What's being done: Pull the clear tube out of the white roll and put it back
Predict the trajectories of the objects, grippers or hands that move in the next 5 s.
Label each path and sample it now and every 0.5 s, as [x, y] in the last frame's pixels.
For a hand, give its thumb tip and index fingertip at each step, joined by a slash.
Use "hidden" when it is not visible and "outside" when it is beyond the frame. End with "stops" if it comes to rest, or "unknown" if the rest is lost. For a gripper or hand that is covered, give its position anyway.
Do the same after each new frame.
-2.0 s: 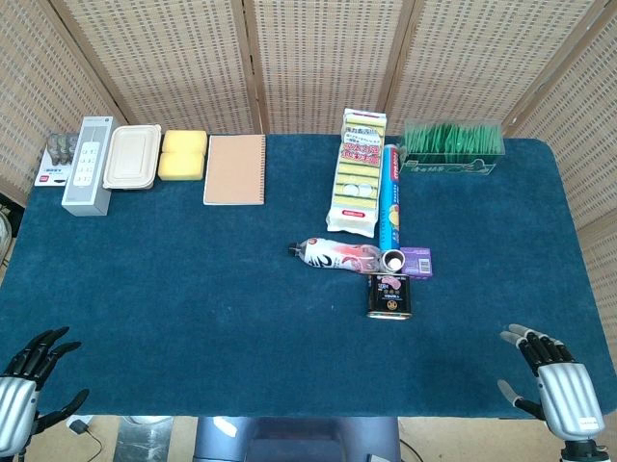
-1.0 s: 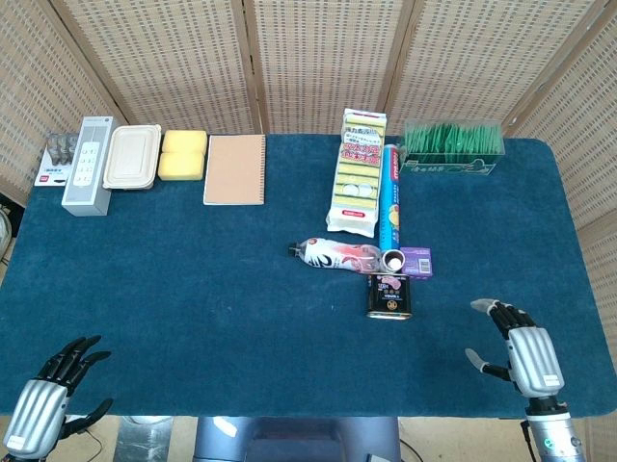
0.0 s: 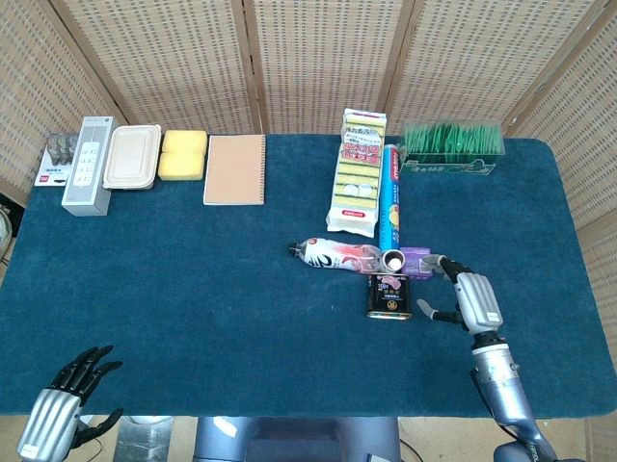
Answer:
right robot hand: [418, 300]/[422, 263] [403, 291]/[408, 255] [393, 286]/[394, 253] [386, 287]/[384, 255] [385, 278]/[390, 247] [388, 274]/[393, 246] [379, 276]/[383, 252] [377, 275]/[382, 255] stops

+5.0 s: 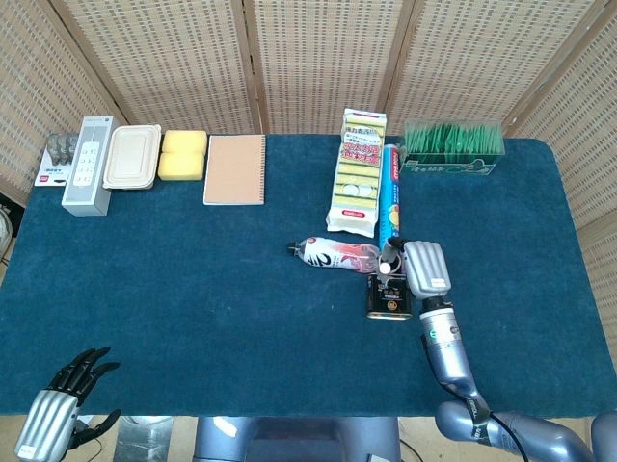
clear tube with white cap: [385, 268] [382, 264] [389, 253] [386, 249] [375, 244] [375, 244] [384, 245] [408, 248] [433, 262] [445, 272] [451, 274]
right robot hand: [378, 273]/[385, 258] [378, 271]/[384, 254] [381, 260]/[389, 241] [380, 256]/[384, 237] [367, 250]/[374, 232] [368, 248]/[375, 232] [377, 247]/[383, 230] [401, 247]/[406, 229] [423, 256]/[431, 246] [432, 260]/[442, 257] [439, 258]/[450, 259]

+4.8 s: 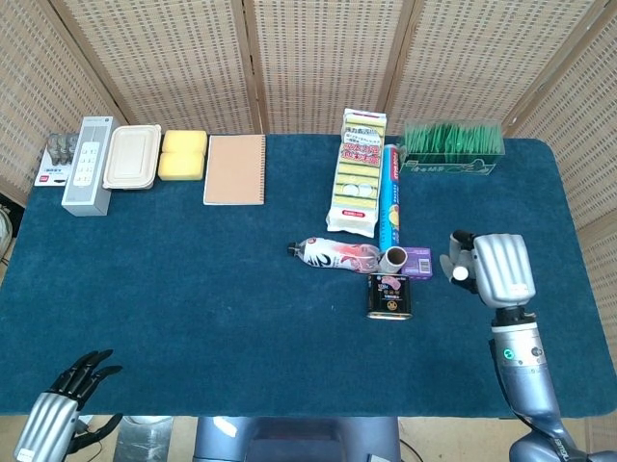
clear tube with white cap: [455, 274] [445, 274] [442, 282] [436, 283] [401, 264] [391, 258] [393, 259] [391, 260] [389, 261] [377, 257] [381, 249]
right robot hand: [443, 257]/[455, 259] [433, 260]/[443, 258] [428, 271]/[439, 267] [419, 273]/[430, 268] [380, 255]/[393, 248] [375, 247]/[385, 243] [379, 249]/[389, 243] [378, 253]/[388, 246] [377, 257]/[384, 247] [366, 252]/[375, 243] [371, 249]/[378, 236]

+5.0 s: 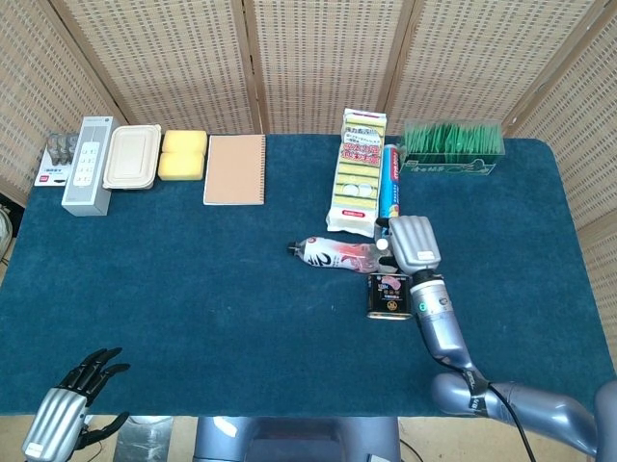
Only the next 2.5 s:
clear tube with white cap: [381, 249] [389, 247] [393, 247] [388, 235] stops
right robot hand: [371, 249]/[378, 236] [378, 245]/[380, 226] [380, 249]/[381, 220] [385, 253]/[386, 210] [419, 254]/[423, 202] [443, 254]/[450, 198]

